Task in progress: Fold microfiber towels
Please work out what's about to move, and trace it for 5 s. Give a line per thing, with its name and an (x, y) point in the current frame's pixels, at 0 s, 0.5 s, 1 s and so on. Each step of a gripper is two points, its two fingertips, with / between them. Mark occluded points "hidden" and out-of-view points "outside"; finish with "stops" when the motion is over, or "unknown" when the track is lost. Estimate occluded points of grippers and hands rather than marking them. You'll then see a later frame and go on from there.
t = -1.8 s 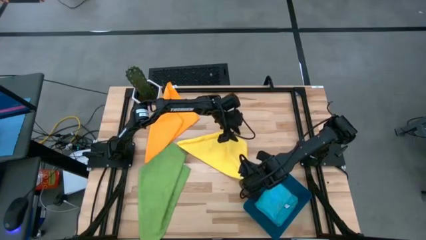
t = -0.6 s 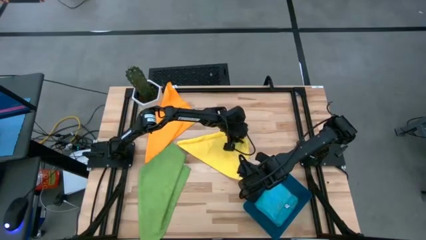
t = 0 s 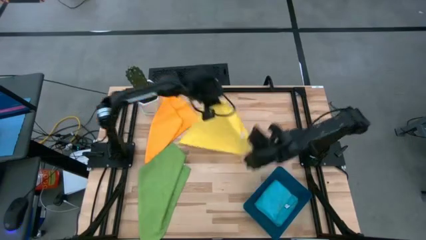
yellow microfiber towel: (217, 131) (225, 94) (225, 95) (224, 130) (224, 138) stops
robot's left gripper: (220, 102)/(220, 102) (204, 56)/(204, 56) (202, 89)/(202, 89) (197, 140)/(197, 140) (198, 140)/(198, 140) (202, 127)/(202, 127) (203, 125)/(203, 127) (199, 106)/(203, 113) (207, 113)/(205, 120) (213, 118)/(210, 126) (214, 120)/(210, 126)
robot's right gripper: (254, 140)/(255, 140) (266, 75)/(266, 75) (262, 95)/(262, 95) (255, 135)/(255, 135) (253, 144)/(254, 144) (255, 133)/(255, 133) (255, 131)/(256, 130) (254, 127)/(259, 122) (253, 130)/(256, 123) stops

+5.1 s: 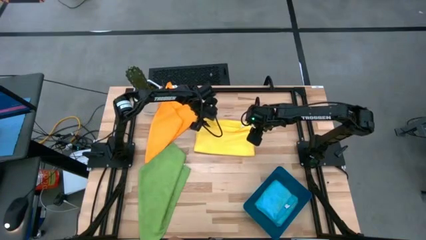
yellow microfiber towel: (224, 137) (224, 137) (224, 137) (223, 135) (222, 133) (222, 133) (222, 133) (221, 133) (220, 133) (221, 125) (226, 107)
robot's left gripper: (213, 122)/(209, 127) (210, 124)/(208, 127) (207, 125)/(207, 125) (210, 115)/(209, 116) (208, 106)/(207, 115) (195, 123)/(194, 133) (193, 137)/(189, 149) (195, 137)/(193, 146) (195, 141)/(195, 142) (190, 127)/(190, 127) (196, 99)/(196, 99)
robot's right gripper: (251, 131)/(254, 124) (250, 131)/(254, 124) (250, 131)/(253, 124) (250, 130)/(253, 125) (243, 127)/(246, 120) (242, 153)/(243, 145) (242, 158)/(243, 151) (245, 158)/(245, 151) (247, 158)/(248, 156) (249, 141)/(250, 141) (258, 107)/(258, 107)

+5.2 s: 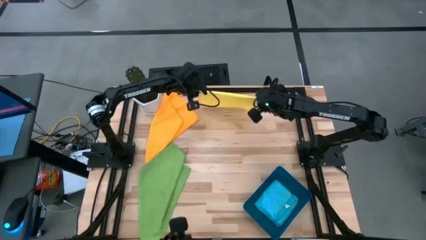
yellow microfiber towel: (228, 99) (224, 115) (221, 130) (218, 145) stops
robot's left gripper: (197, 91)/(197, 91) (193, 127)/(193, 127) (189, 151)/(188, 151) (192, 145)/(191, 153) (219, 144)/(218, 150) (217, 151)/(216, 153) (217, 151)/(217, 153) (218, 148)/(218, 151) (212, 127)/(212, 128) (201, 126)/(201, 126) (204, 123)/(204, 123)
robot's right gripper: (258, 99)/(258, 99) (250, 127)/(250, 127) (244, 165)/(245, 162) (241, 157)/(244, 149) (235, 136)/(238, 131) (236, 133)/(238, 130) (236, 126)/(238, 124) (242, 136)/(243, 135) (242, 136)/(243, 135) (240, 134)/(241, 133) (232, 155)/(233, 154)

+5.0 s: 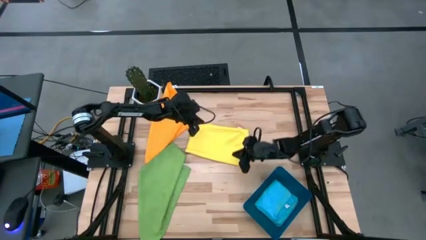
yellow microfiber towel: (218, 143) (217, 143) (217, 142) (218, 140) (222, 130) (223, 130) (225, 131) stops
robot's left gripper: (204, 123)/(204, 123) (196, 154)/(196, 154) (196, 155)/(196, 155) (198, 151)/(198, 151) (207, 129)/(207, 129) (222, 135)/(222, 135) (227, 140)/(227, 140) (232, 143)/(232, 143) (233, 146)/(233, 146) stops
robot's right gripper: (232, 155)/(233, 154) (234, 162)/(235, 161) (225, 160)/(226, 158) (231, 159)/(232, 157) (235, 140)/(236, 139) (251, 145)/(254, 142) (252, 148)/(254, 145) (255, 148)/(258, 143) (257, 152)/(259, 147) (258, 150)/(258, 148) (252, 152)/(252, 145)

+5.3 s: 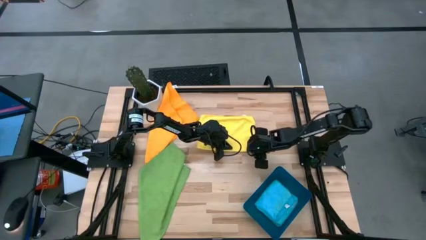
yellow microfiber towel: (226, 133) (227, 133) (225, 134) (223, 134) (222, 135) (222, 135) (222, 135) (221, 135) (219, 135) stops
robot's left gripper: (232, 149)/(232, 149) (232, 149)/(232, 149) (231, 149)/(231, 149) (232, 142)/(232, 142) (234, 149)/(234, 149) (235, 153)/(235, 153) (235, 153)/(235, 153) (230, 151)/(230, 151) (223, 149)/(223, 149) (220, 150)/(220, 150) (221, 145)/(221, 145)
robot's right gripper: (253, 154)/(253, 148) (251, 148)/(251, 146) (243, 143)/(243, 142) (248, 146)/(248, 145) (247, 147)/(247, 146) (240, 146)/(240, 145) (233, 151)/(233, 150) (231, 150)/(230, 148) (229, 150)/(228, 148) (228, 153)/(228, 151) (228, 153)/(227, 145)

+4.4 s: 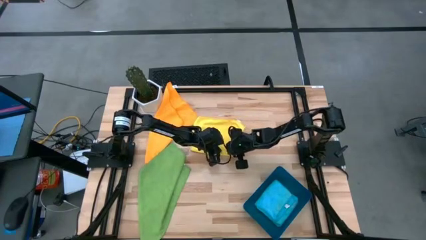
robot's left gripper: (221, 151)/(221, 151) (220, 146)/(220, 146) (221, 145)/(221, 145) (220, 144)/(220, 144) (219, 144)/(219, 144) (219, 144)/(219, 144) (218, 144)/(218, 144) (218, 143)/(218, 143) (218, 143)/(218, 143) (222, 143)/(222, 143) (222, 141)/(222, 141)
robot's right gripper: (228, 153)/(228, 151) (227, 152)/(226, 146) (228, 153)/(226, 145) (229, 148)/(228, 140) (225, 153)/(224, 145) (229, 149)/(227, 140) (247, 149)/(247, 142) (242, 143)/(242, 138) (233, 136)/(233, 132) (226, 130)/(225, 125) (248, 135)/(248, 131)

